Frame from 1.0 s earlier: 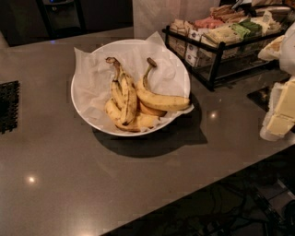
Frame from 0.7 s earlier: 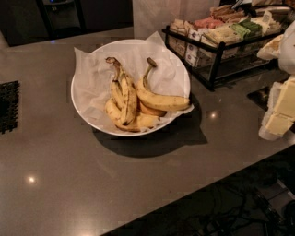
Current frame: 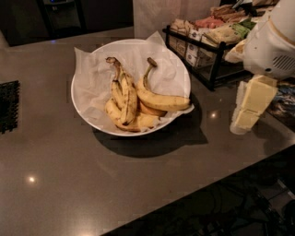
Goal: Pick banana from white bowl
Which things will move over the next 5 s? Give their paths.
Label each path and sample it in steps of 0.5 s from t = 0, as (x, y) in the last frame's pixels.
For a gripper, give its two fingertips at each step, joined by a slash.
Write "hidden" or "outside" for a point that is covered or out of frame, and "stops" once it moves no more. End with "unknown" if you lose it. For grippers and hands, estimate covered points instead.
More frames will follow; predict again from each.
robot gripper: (238, 131)/(226, 59) (213, 131)/(200, 63) (188, 131)/(175, 67) (171, 131)/(158, 69) (163, 131)/(150, 70) (158, 124)/(153, 80) (155, 114)/(156, 94) (156, 120)/(156, 89) (161, 122)/(161, 83) (157, 119)/(160, 85) (154, 119)/(158, 86)

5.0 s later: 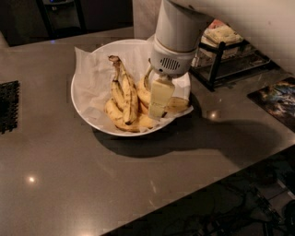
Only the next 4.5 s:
curved yellow banana: (159, 96) (159, 96) (159, 95) (160, 94) (163, 89) (158, 84) (158, 76) (181, 72) (204, 68) (177, 77)
robot gripper: (154, 119)/(158, 86) (153, 124)/(156, 86) (157, 122)/(159, 89) (163, 115)/(165, 93) (167, 108)/(170, 89) (166, 102)/(169, 82) (169, 96)/(171, 74) (191, 96)/(192, 70) (212, 97)/(212, 66) (203, 108)/(194, 72)

